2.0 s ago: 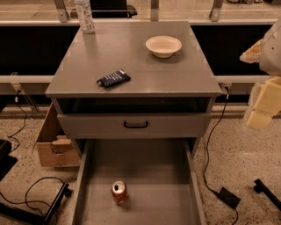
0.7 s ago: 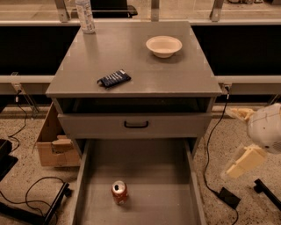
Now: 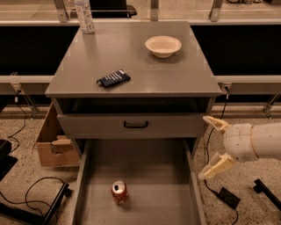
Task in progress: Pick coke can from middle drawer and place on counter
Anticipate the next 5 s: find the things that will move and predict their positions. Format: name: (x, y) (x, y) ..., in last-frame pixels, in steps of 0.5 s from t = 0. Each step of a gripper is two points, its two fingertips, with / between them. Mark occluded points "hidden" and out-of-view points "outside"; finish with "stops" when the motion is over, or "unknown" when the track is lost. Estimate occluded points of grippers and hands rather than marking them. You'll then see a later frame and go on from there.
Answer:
red coke can: (119, 193) (119, 193) (119, 193) (119, 193) (119, 193) (119, 193) (119, 195) (117, 195) (130, 191) (150, 174) (153, 133)
robot gripper with yellow fingers: (204, 118)/(200, 177) (196, 123)/(192, 181) (172, 138)/(167, 193) (152, 148)/(147, 198) (140, 156)/(133, 204) (128, 167)/(122, 208) (116, 183)/(113, 205) (115, 183)/(112, 206) (129, 178)/(124, 202) (149, 159)/(142, 184) (153, 116)/(145, 140)

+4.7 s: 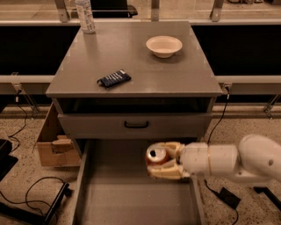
red coke can: (157, 161) (152, 119) (141, 77) (126, 48) (110, 47) (93, 46) (83, 48) (80, 50) (79, 50) (75, 52) (74, 53)
robot gripper with yellow fingers: (155, 145)/(148, 170) (153, 102)/(143, 125) (144, 60)/(132, 78) (129, 32)/(116, 47) (110, 33)/(99, 45) (91, 34)/(82, 43) (81, 36)/(73, 44) (77, 38)/(69, 46) (76, 38)/(68, 46) (74, 39)/(63, 50) (71, 35)/(56, 48)

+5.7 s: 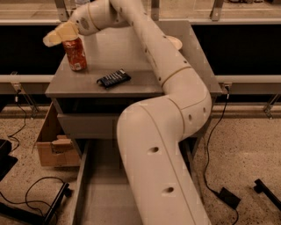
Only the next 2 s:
robot gripper with yellow fingers: (66, 26)/(44, 42) (72, 13)/(52, 24) (79, 0)/(59, 6) outside outside

